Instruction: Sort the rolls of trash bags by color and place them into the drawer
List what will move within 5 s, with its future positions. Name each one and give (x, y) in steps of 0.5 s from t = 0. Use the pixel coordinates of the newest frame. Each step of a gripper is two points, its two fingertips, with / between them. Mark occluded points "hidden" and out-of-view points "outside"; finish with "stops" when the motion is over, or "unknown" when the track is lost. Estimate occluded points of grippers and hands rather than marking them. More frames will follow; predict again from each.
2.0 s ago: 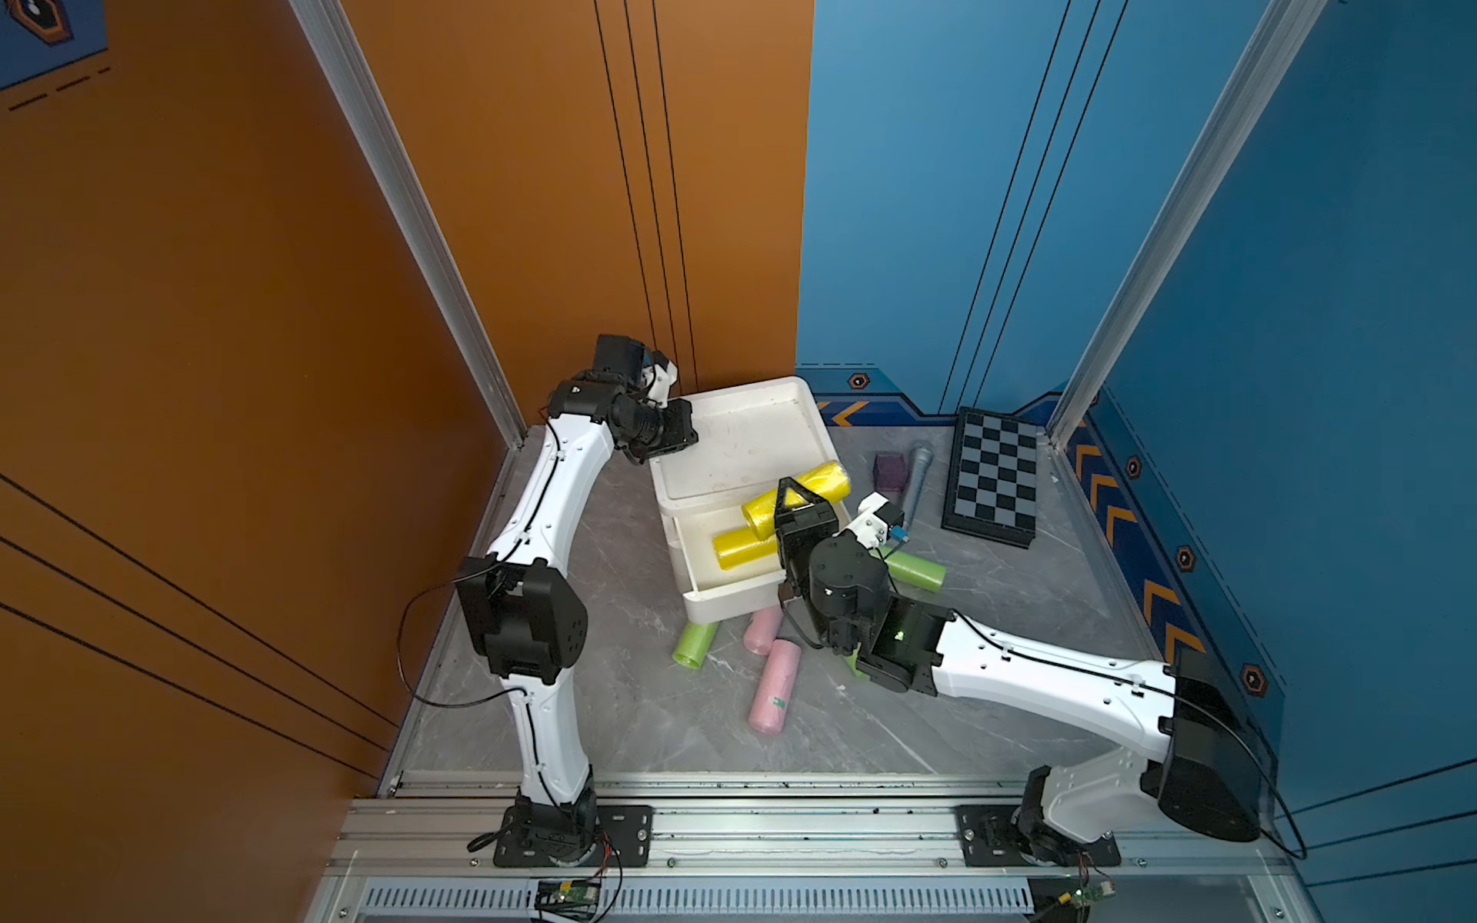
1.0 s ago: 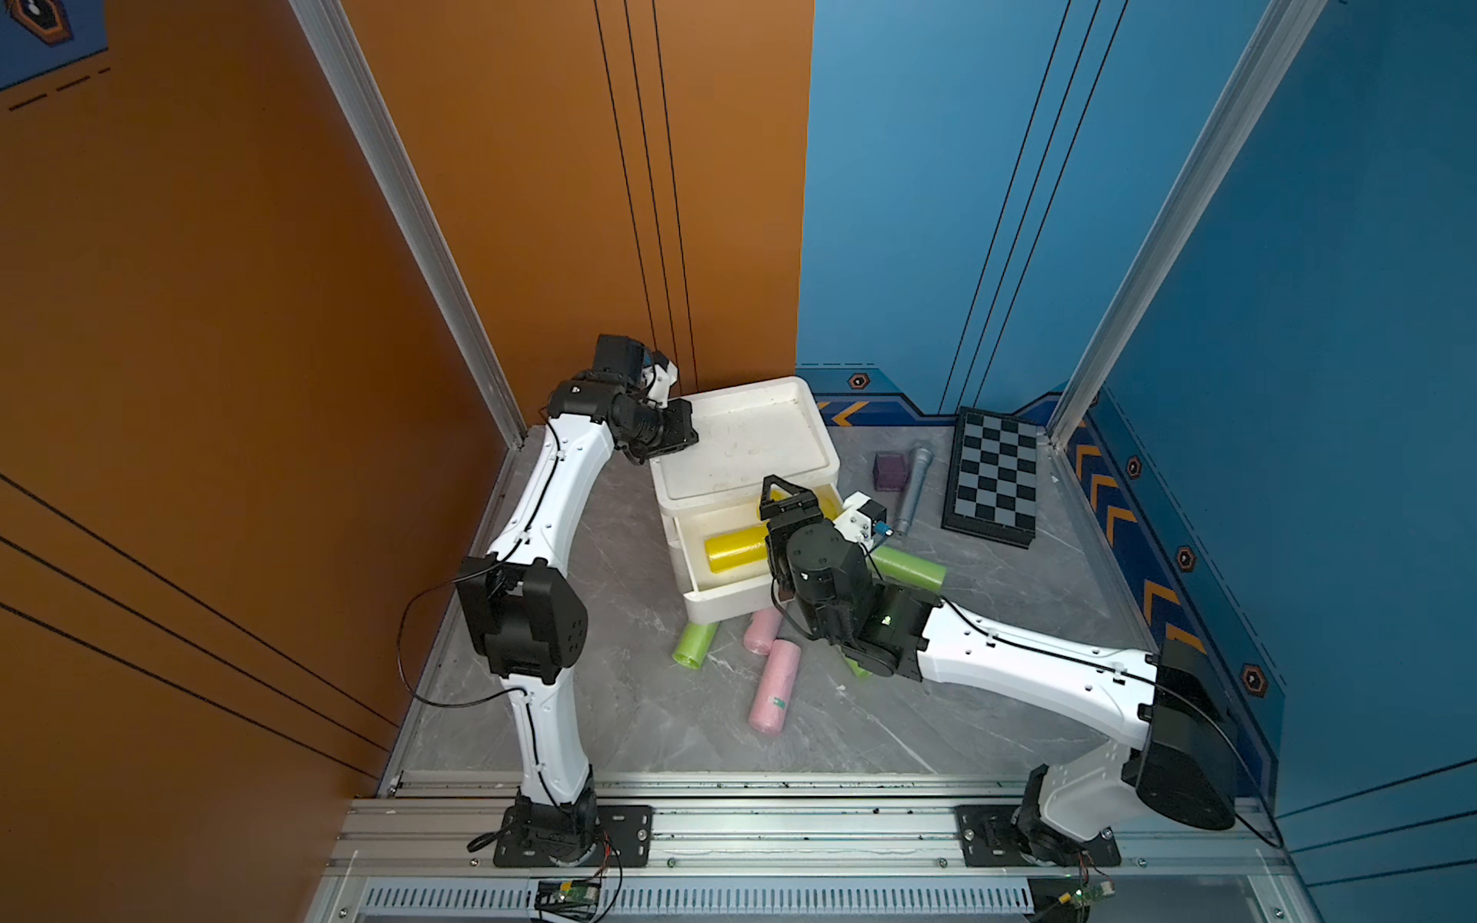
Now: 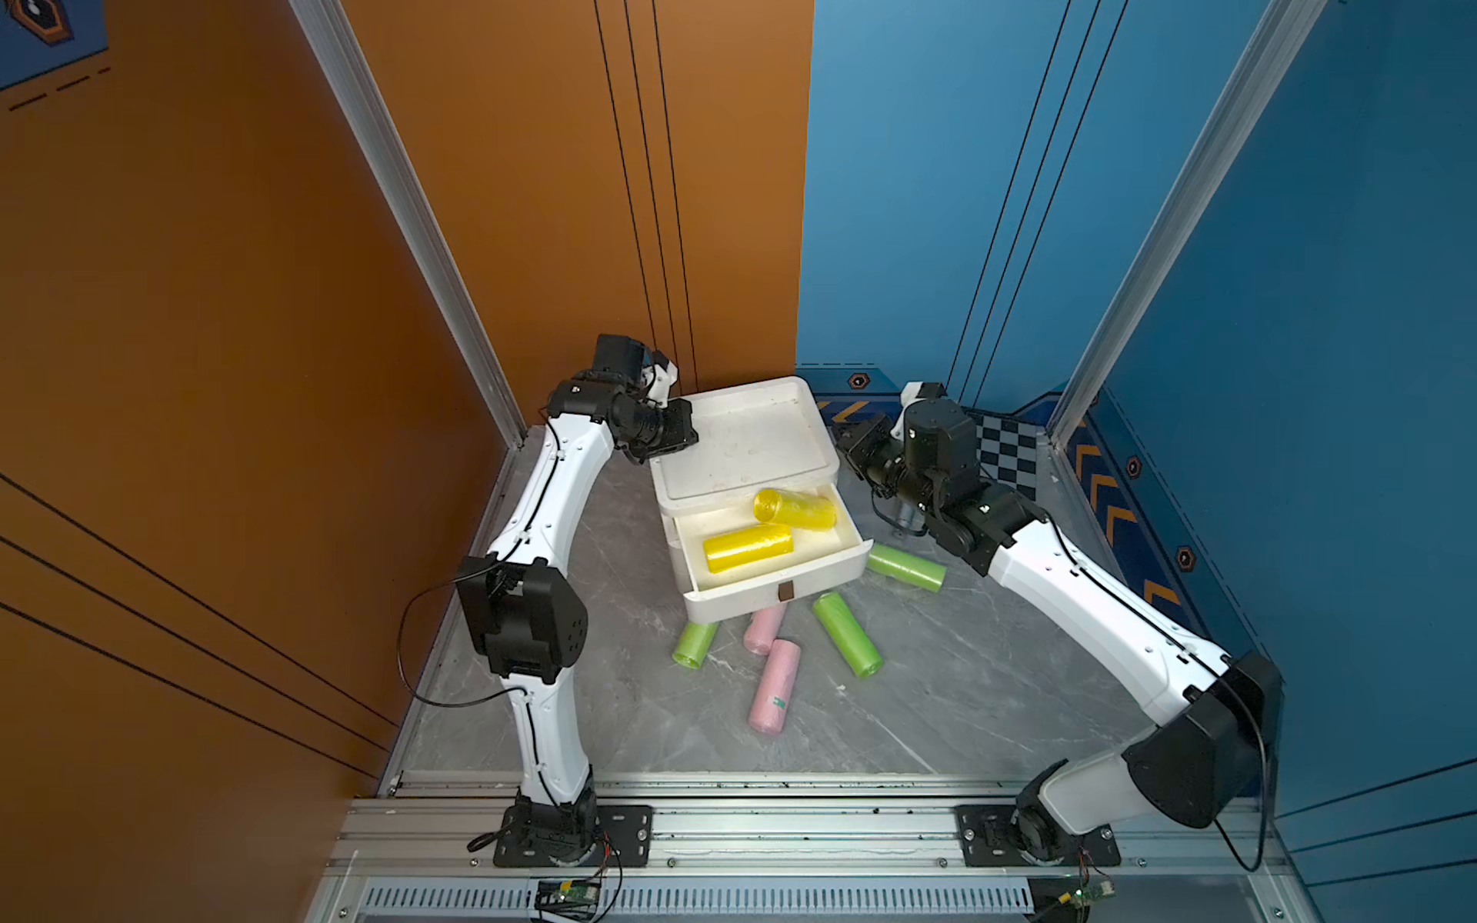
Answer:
yellow trash bag roll: (796, 508) (796, 508) (786, 528) (785, 540) (789, 540) (782, 529) (775, 515) (780, 521) (780, 521) (777, 510) (773, 497)
robot's right gripper: (832, 429)/(832, 430) (787, 479)/(788, 480) (762, 521)/(763, 521) (796, 513)/(796, 513) (806, 529)/(807, 530) (788, 544)/(789, 544) (782, 524)/(783, 524) (795, 589)/(796, 589) (798, 599)/(798, 599) (798, 590)/(799, 590) (792, 562)/(793, 562)

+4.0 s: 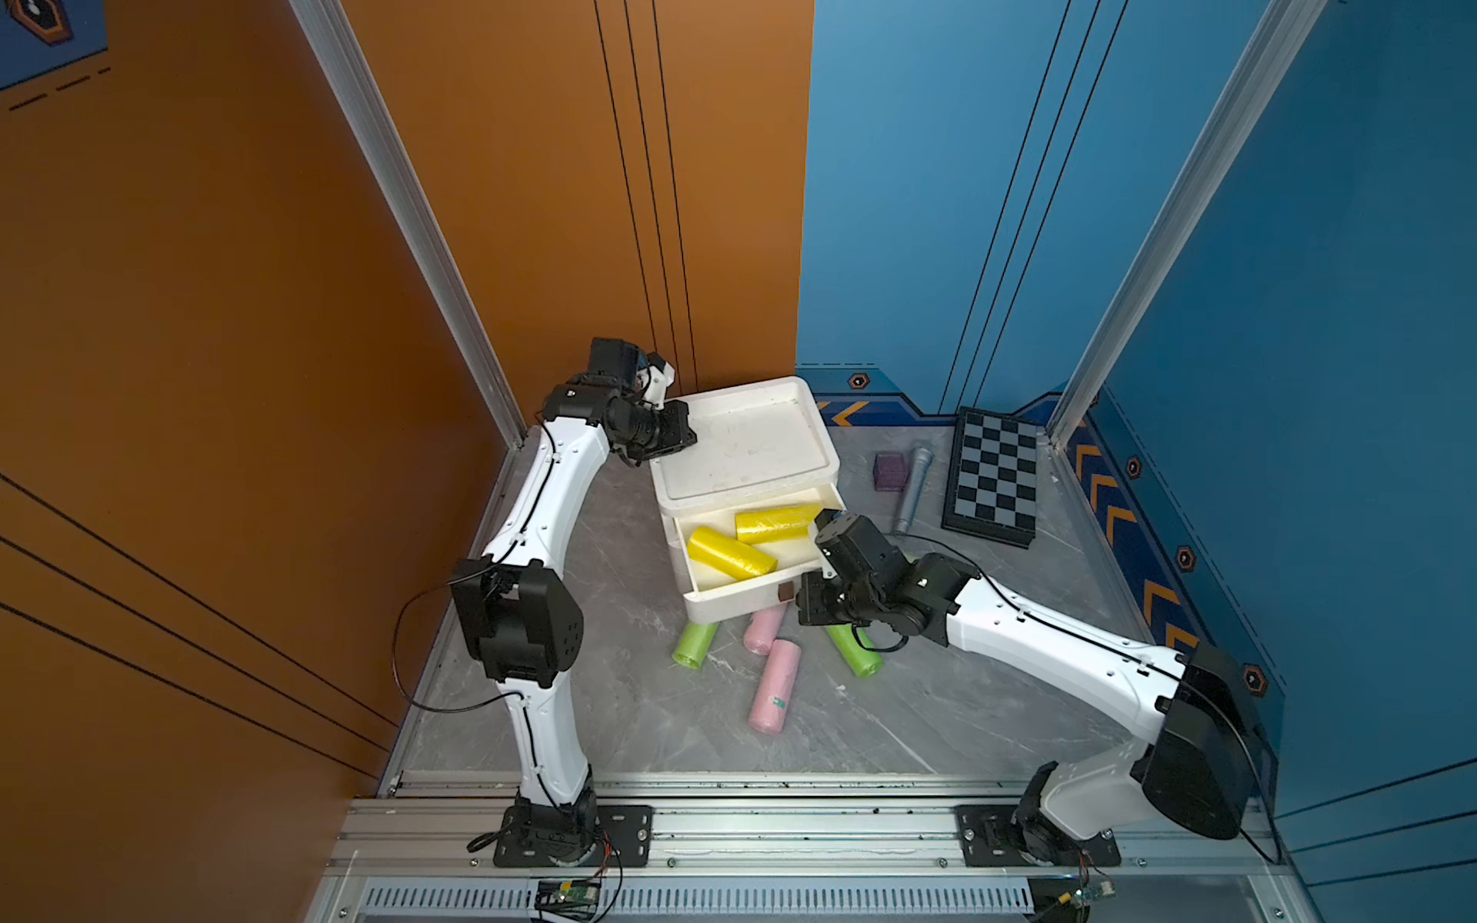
yellow trash bag roll: (780, 521) (776, 509) (773, 497) (771, 489) (770, 487) (766, 482) (766, 482) (760, 475) (750, 465) hidden hidden
yellow trash bag roll: (729, 554) (730, 542) (731, 531) (732, 524) (731, 523) (729, 519) (729, 519) (720, 509) (710, 493) hidden hidden
white drawer cabinet: (748, 489) (742, 482) (737, 475) (734, 471) (733, 470) (729, 468) (729, 468) (722, 464) (714, 460) stops
robot's left gripper: (694, 441)/(695, 441) (691, 441)/(692, 440) (687, 439)/(688, 439) (658, 422)/(659, 422) (656, 424)/(657, 424) (654, 424)/(655, 424) (653, 423)/(654, 424) (656, 425)/(657, 425) stops
robot's right gripper: (798, 600)/(799, 600) (797, 587)/(798, 587) (793, 560)/(794, 560) (823, 535)/(824, 535) (809, 537)/(810, 537) (799, 543)/(800, 543) (798, 542)/(799, 542) (784, 548)/(785, 548) (757, 511)/(757, 511) (735, 484)/(736, 485) (733, 482)/(734, 483)

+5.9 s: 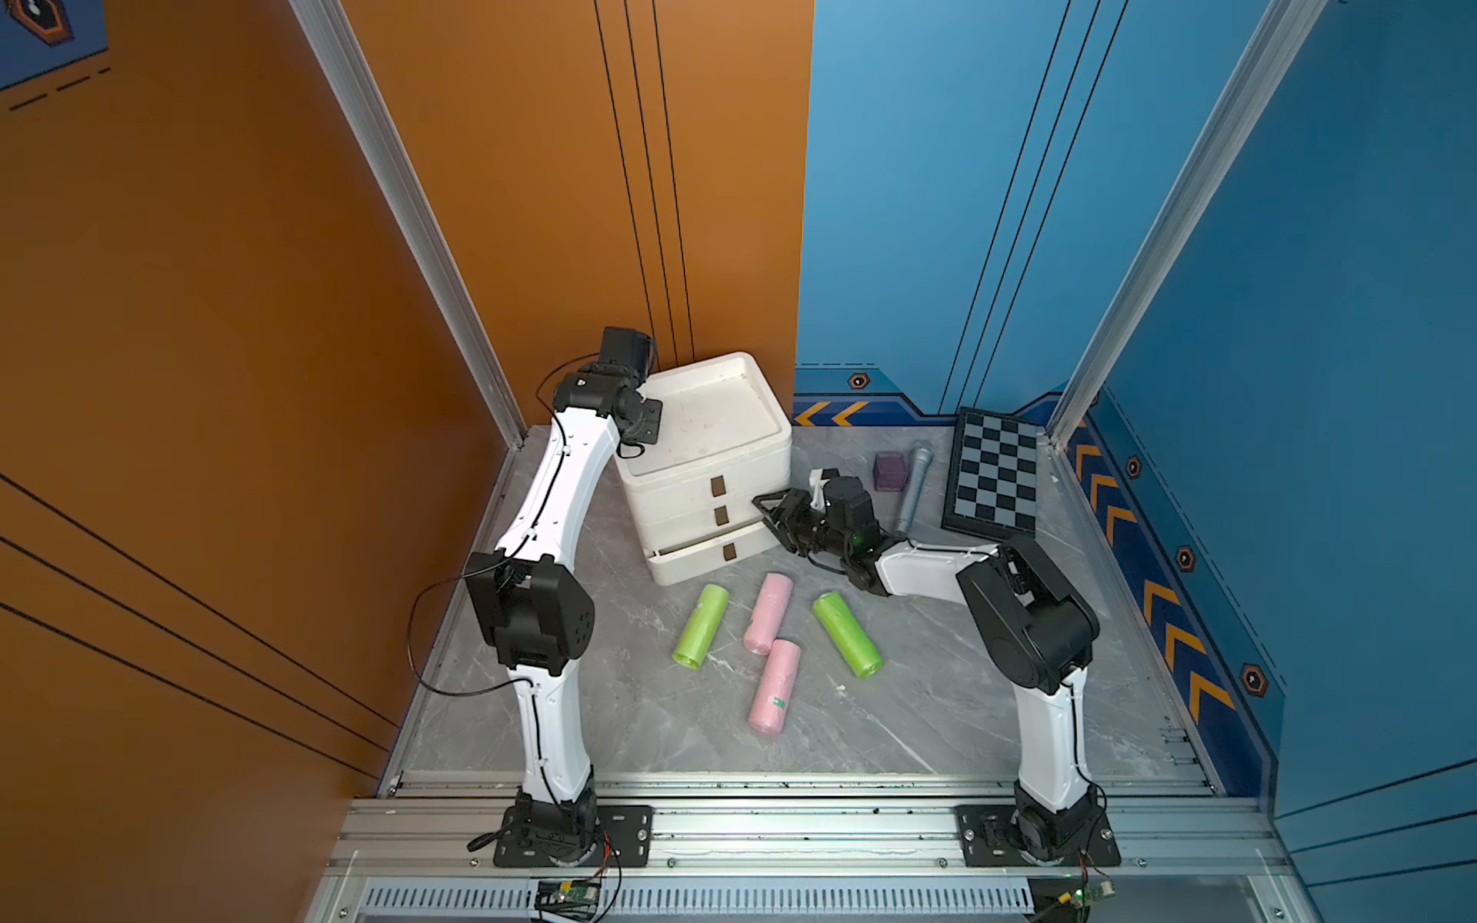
robot's right gripper: (753, 501)/(762, 519) (721, 519)/(731, 535) (718, 513)/(726, 529) (715, 502)/(721, 517) (721, 504)/(725, 514) (720, 514)/(721, 517) stops

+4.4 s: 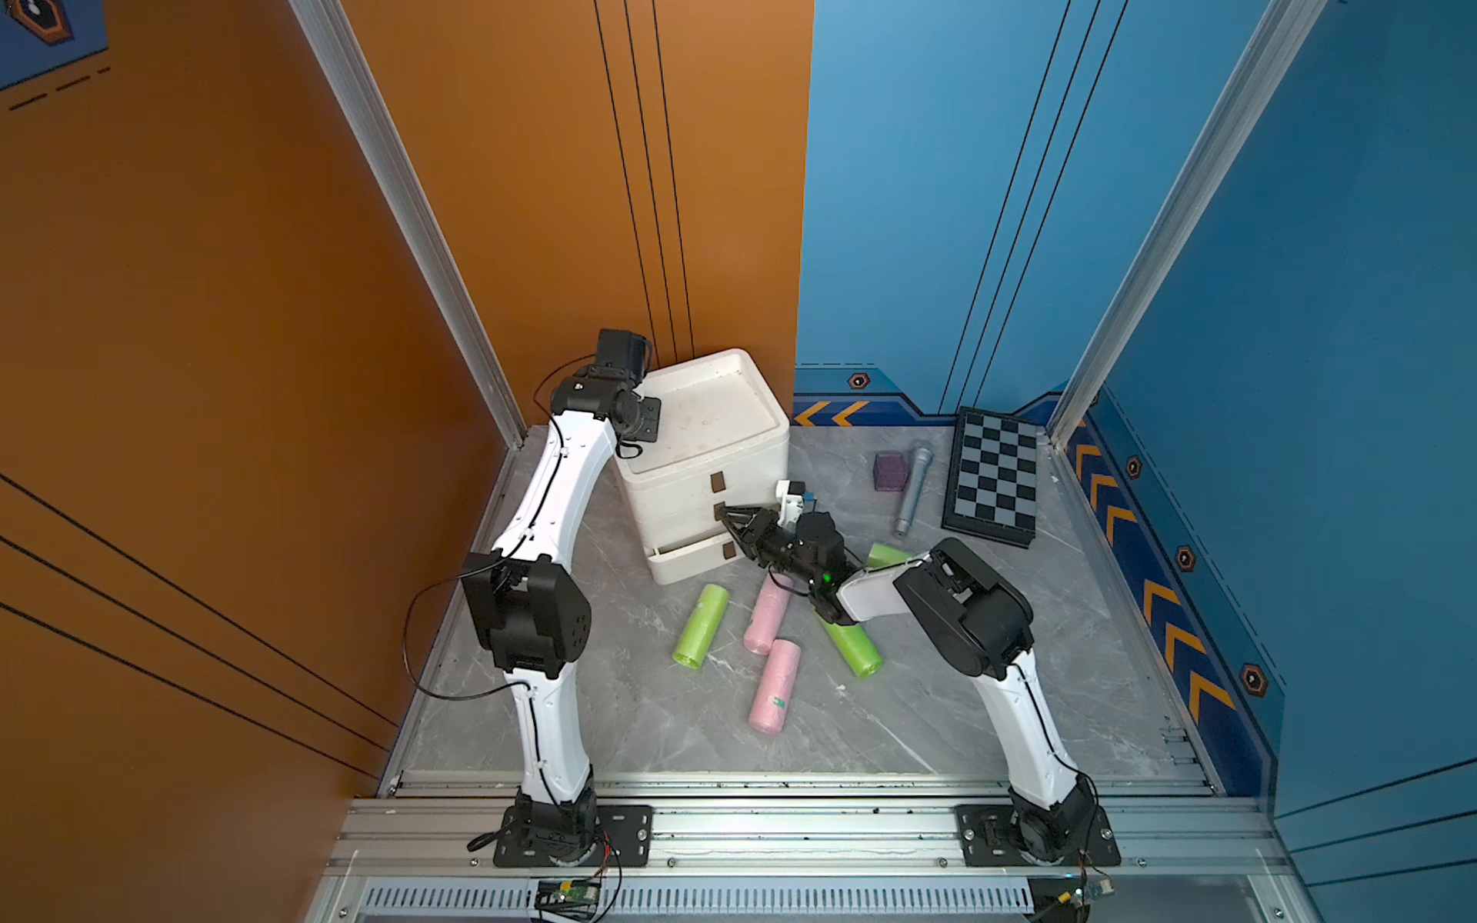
robot's right gripper: (721, 510)/(724, 518) (725, 516)/(725, 517) (728, 526)/(728, 527) (737, 539)/(737, 539) (752, 561)/(752, 562) (758, 574)/(758, 574) (773, 572)/(802, 576) (846, 568)/(897, 569) (843, 592)/(891, 580) (836, 641)/(877, 625) (835, 635)/(862, 625)

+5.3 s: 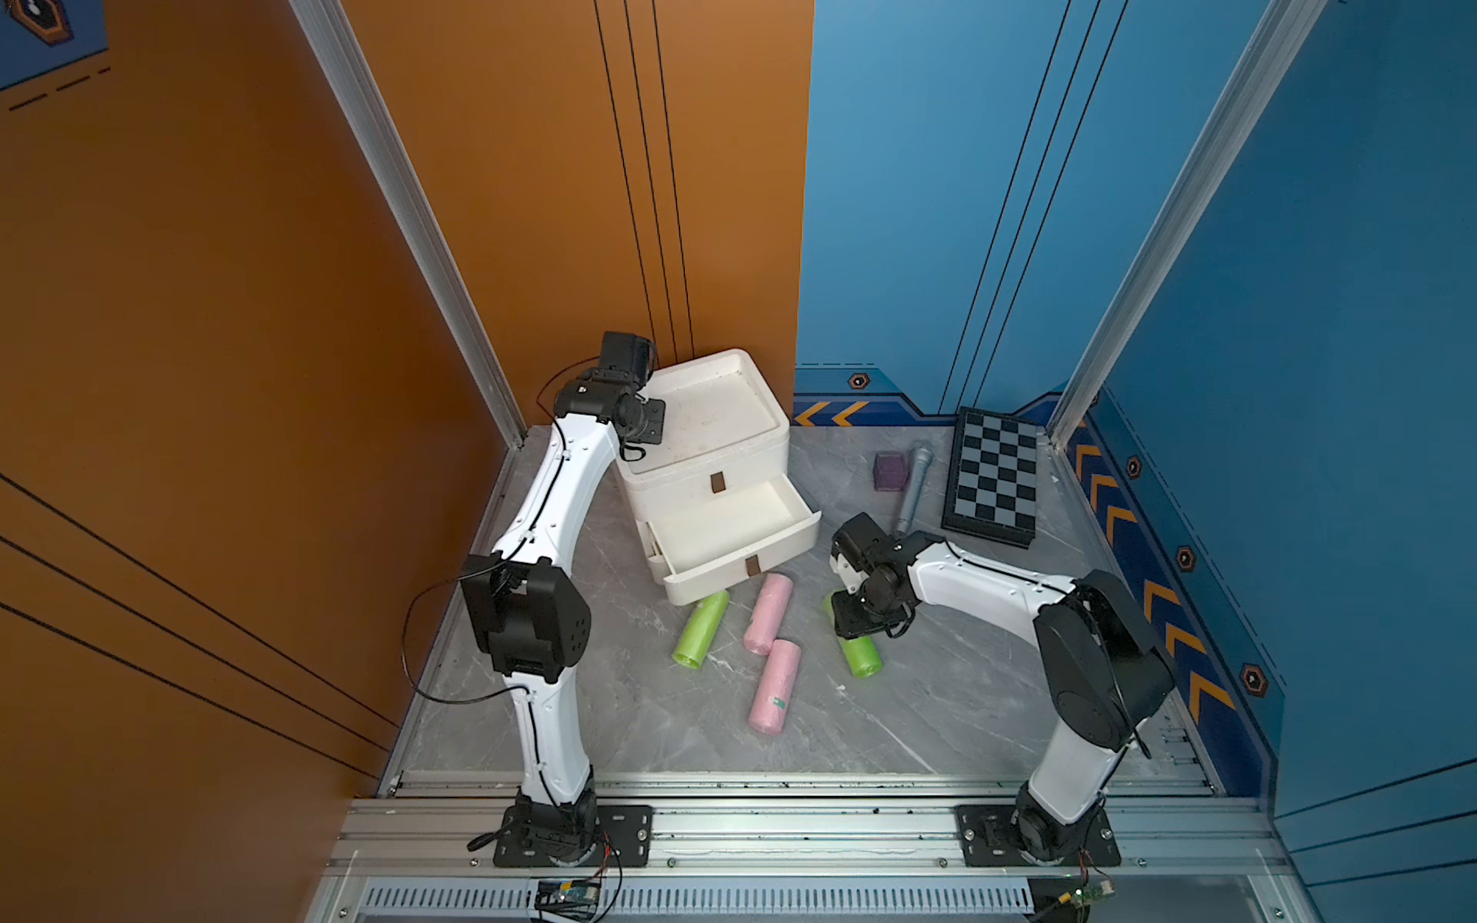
green trash bag roll: (854, 635) (844, 590) (798, 528) (736, 515) stops
robot's right gripper: (838, 632)/(860, 627) (839, 585)/(859, 591) (795, 516)/(806, 532) (737, 502)/(745, 520) (738, 469)/(750, 506) (780, 459)/(803, 491) (879, 483)/(930, 488) (891, 546)/(937, 533) (888, 568)/(929, 552) (874, 586)/(905, 572) (872, 591)/(901, 581)

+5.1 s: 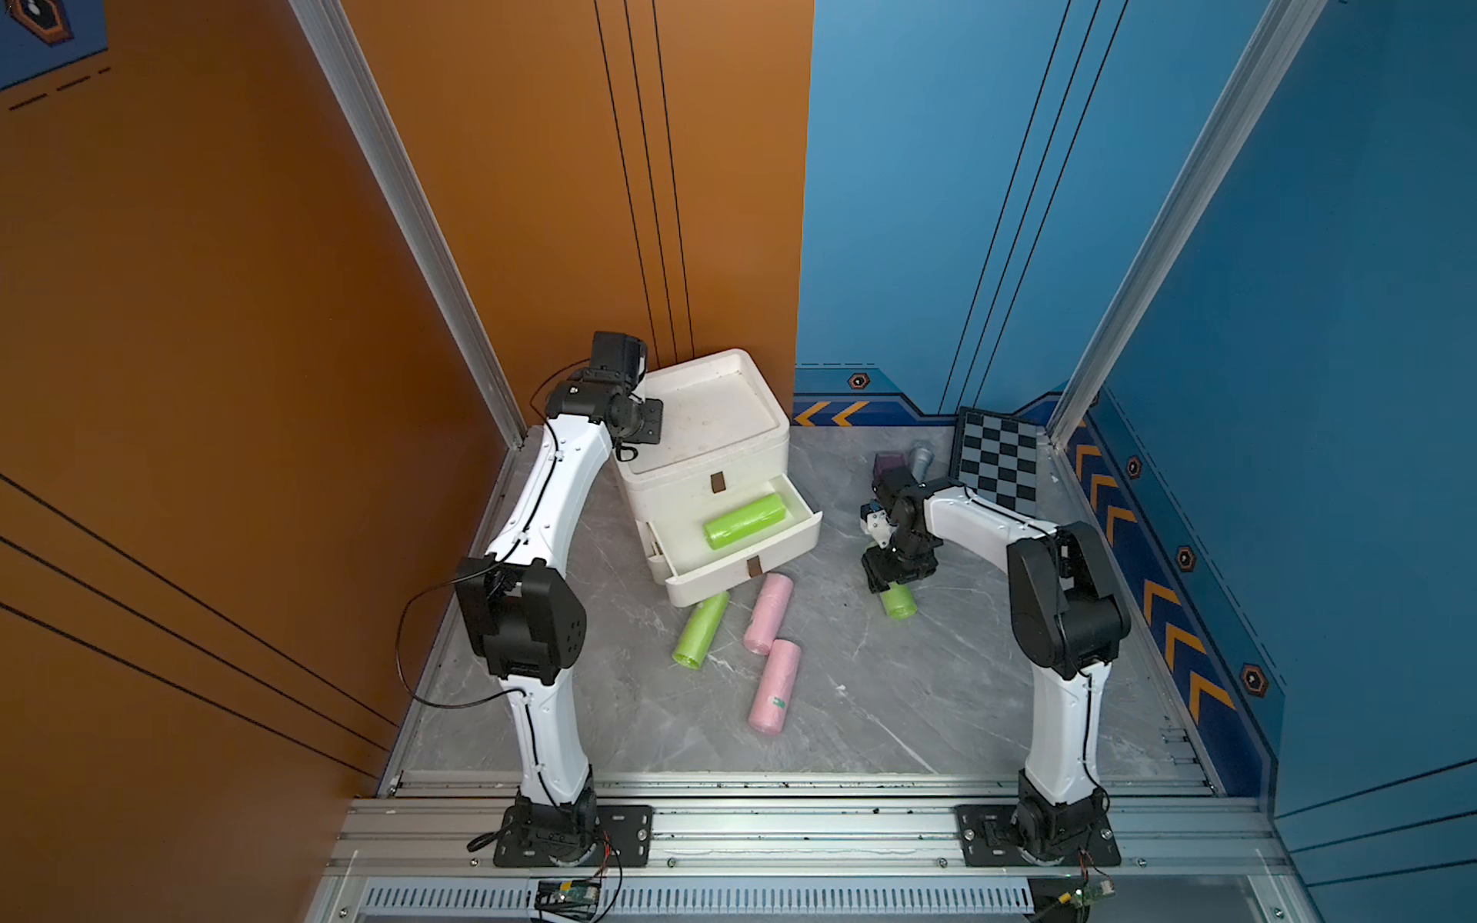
green trash bag roll: (891, 581) (891, 579) (879, 542) (803, 487) (755, 505) (736, 517) (743, 533) stops
robot's right gripper: (872, 590)/(901, 580) (874, 580)/(896, 575) (864, 535)/(881, 546) (793, 473)/(801, 491) (744, 493)/(752, 512) (741, 488)/(754, 522) (748, 484)/(762, 518) (773, 539)/(806, 561) (748, 605)/(790, 612) (693, 622)/(734, 637) (692, 631)/(732, 644)

